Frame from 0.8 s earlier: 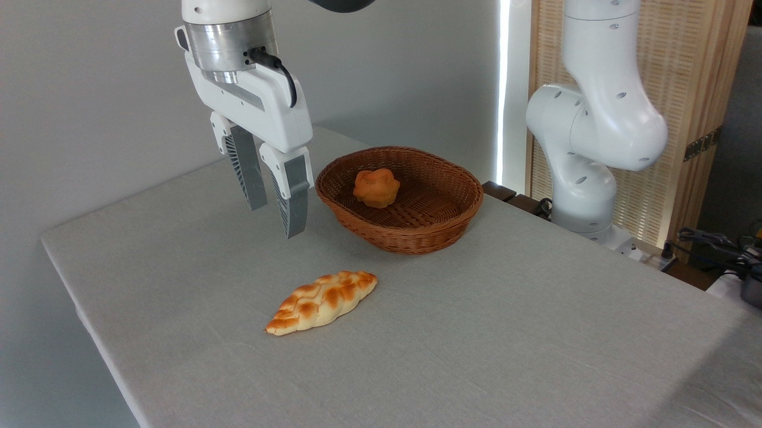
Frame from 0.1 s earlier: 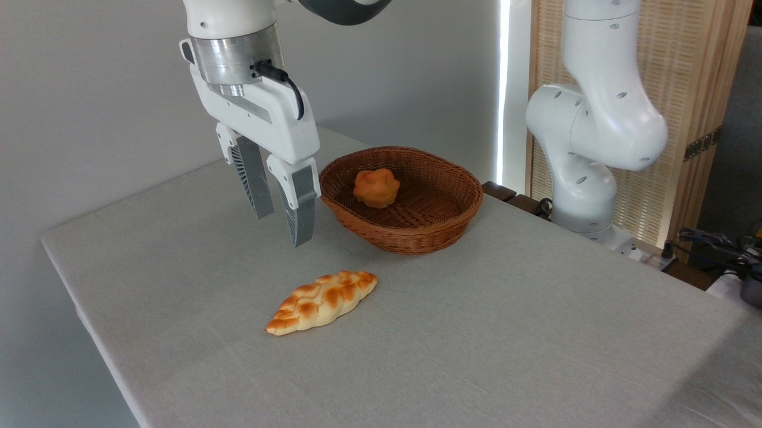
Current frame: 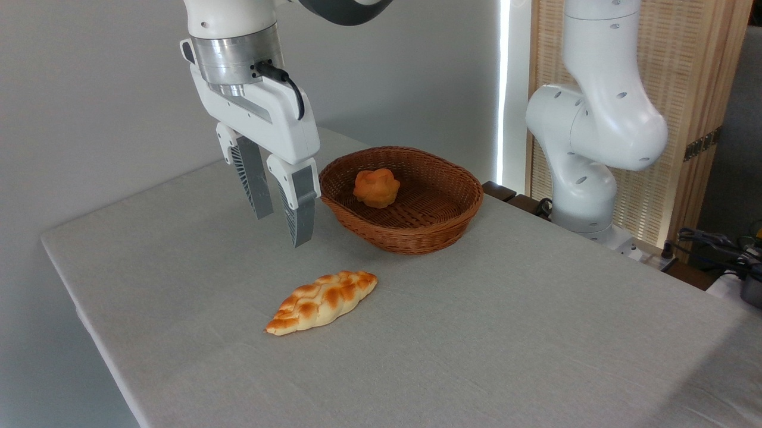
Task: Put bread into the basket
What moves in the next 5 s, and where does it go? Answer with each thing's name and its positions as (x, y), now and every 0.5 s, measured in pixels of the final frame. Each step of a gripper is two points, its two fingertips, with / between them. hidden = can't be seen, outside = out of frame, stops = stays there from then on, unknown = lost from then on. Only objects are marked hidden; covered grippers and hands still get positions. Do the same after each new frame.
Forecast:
braided bread loaf: (321, 302) (321, 302) (321, 302) (321, 302) (321, 302) (321, 302) (321, 302) (321, 301) (301, 274) (330, 215) (391, 165)
white gripper with gray fingers: (265, 215)/(302, 244) (293, 240)/(331, 269) (314, 269)/(351, 298) (316, 274)/(348, 303) (317, 280)/(345, 307) (318, 285)/(342, 311) (318, 285)/(342, 311) (320, 289)/(338, 306) (304, 263)/(319, 275) (333, 204)/(348, 215) (391, 156)/(406, 166)

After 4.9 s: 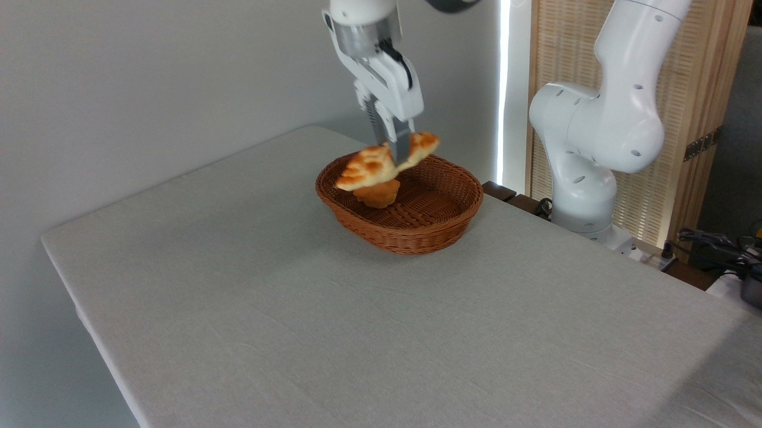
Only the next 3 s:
braided bread loaf: (387, 162) (408, 181) (415, 192) (419, 202) (423, 209) stops
white gripper with gray fingers: (387, 152)/(402, 162) (407, 173)/(421, 182) (408, 176)/(426, 190) (405, 174)/(427, 194) (391, 170)/(416, 195) (329, 166)/(354, 195) (258, 199)/(287, 233)

